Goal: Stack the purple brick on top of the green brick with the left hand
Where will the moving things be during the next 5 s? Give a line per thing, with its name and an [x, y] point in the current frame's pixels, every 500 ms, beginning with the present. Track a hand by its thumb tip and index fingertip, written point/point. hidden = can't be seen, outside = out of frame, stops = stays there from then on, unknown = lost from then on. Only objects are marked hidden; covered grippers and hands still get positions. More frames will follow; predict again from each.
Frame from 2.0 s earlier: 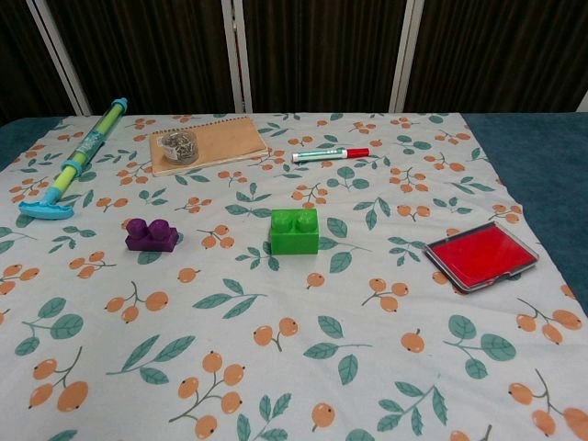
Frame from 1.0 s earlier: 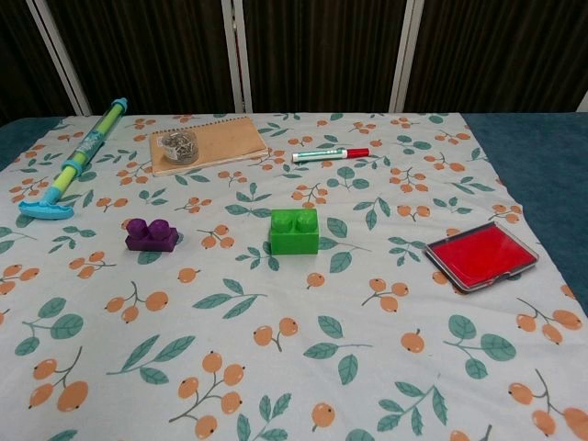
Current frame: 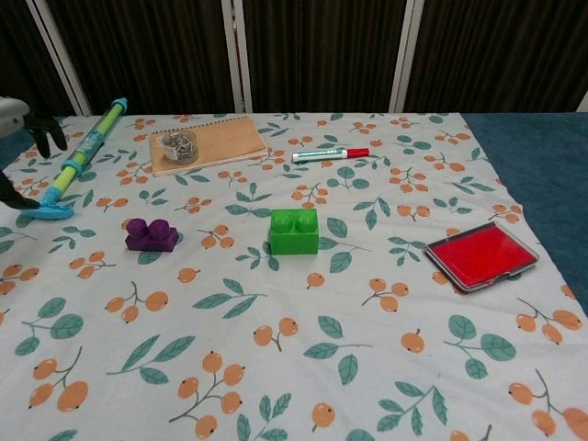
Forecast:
purple brick: [152, 236] [152, 236] [152, 236] [152, 236] [152, 236] [152, 237] [150, 237] [148, 237] [147, 236] [164, 201] [206, 135]
silver five-fingered robot hand: [38, 205]/[64, 148] [91, 235]/[118, 180] [124, 247]/[149, 197] [145, 258]/[164, 214] [155, 258]/[172, 220] [159, 257]/[173, 229] [157, 256]/[168, 233] [155, 255]/[164, 232] [154, 255]/[162, 232] [172, 218]/[183, 186] [214, 154]/[226, 123]

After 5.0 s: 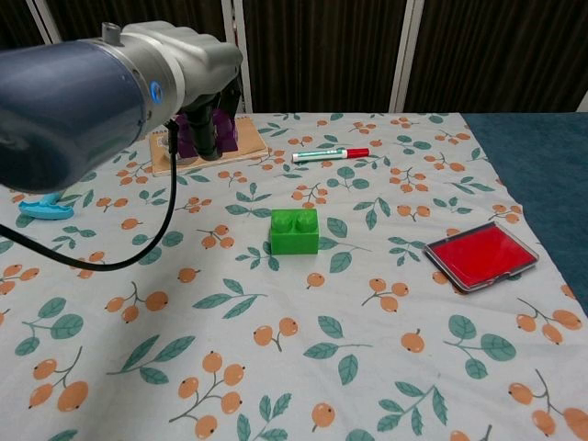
purple brick: [206, 135] [237, 152] [270, 188] [288, 191] [293, 206] [293, 206] [290, 208] [285, 215] [276, 213] [270, 209] [271, 204]
green brick: [294, 232] [294, 232] [294, 232] [294, 232] [294, 232] [294, 232] [293, 232] [285, 231] [276, 226] [272, 223] [272, 220]
silver five-fingered robot hand: [214, 154]/[226, 123] [244, 172]/[256, 140] [274, 209]/[286, 178] [291, 213]/[302, 182] [295, 227]/[307, 197] [294, 227]/[307, 197] [291, 229]/[304, 200] [284, 238]/[297, 207] [275, 237]/[287, 205] [264, 238]/[282, 197] [257, 233]/[288, 174]

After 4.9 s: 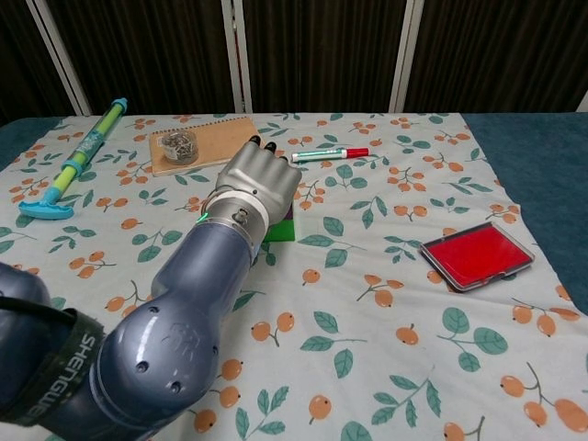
silver five-fingered robot hand: [256, 232]/[288, 175] [258, 230]/[286, 166] [245, 198]/[280, 139] [245, 209]/[286, 153] [242, 223]/[284, 168] [232, 235]/[277, 179] [234, 241]/[281, 180] [231, 240]/[278, 180] [246, 237]/[298, 169] [192, 216]/[247, 132] [30, 211]/[87, 104]

